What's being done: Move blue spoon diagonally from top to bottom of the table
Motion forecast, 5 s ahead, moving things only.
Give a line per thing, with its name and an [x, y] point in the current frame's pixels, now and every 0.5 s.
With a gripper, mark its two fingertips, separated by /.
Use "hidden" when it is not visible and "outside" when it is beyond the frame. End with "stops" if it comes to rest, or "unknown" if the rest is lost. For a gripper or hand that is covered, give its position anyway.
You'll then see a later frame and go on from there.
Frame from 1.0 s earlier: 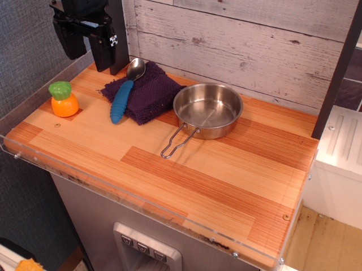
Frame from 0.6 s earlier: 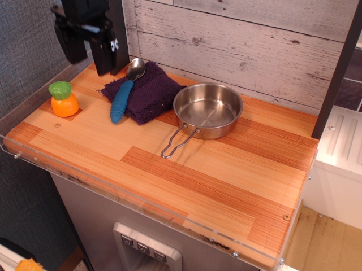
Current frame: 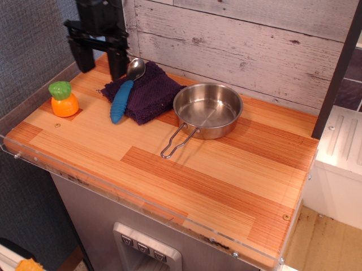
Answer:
blue-handled metal spoon: [126, 91] [126, 91] [126, 91] [126, 91] [126, 91] [126, 91] [126, 91] [124, 88] [122, 84] [127, 67] [188, 111]
black robot gripper: [87, 71]/[118, 78] [97, 78]/[129, 88] [108, 86]/[140, 97] [101, 85]/[133, 95] [105, 87]/[136, 97] [111, 90]/[136, 98] [113, 95]/[136, 101] [113, 93]/[133, 99] [114, 87]/[128, 93] [122, 69]/[136, 74] [183, 111]/[199, 116]

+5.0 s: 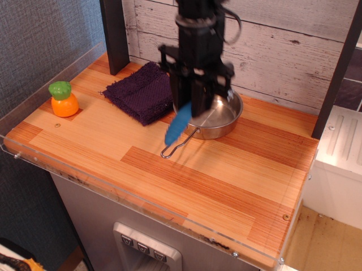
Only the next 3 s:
blue-handled metal spoon: [188, 111] [211, 136] [234, 162] [232, 169] [231, 176] stops
black robot gripper: [183, 111]/[199, 116] [201, 139]/[218, 147] [219, 167]/[238, 177] [210, 156]/[236, 172] [201, 145]/[235, 168] [162, 97]/[197, 117] [147, 90]/[184, 107]

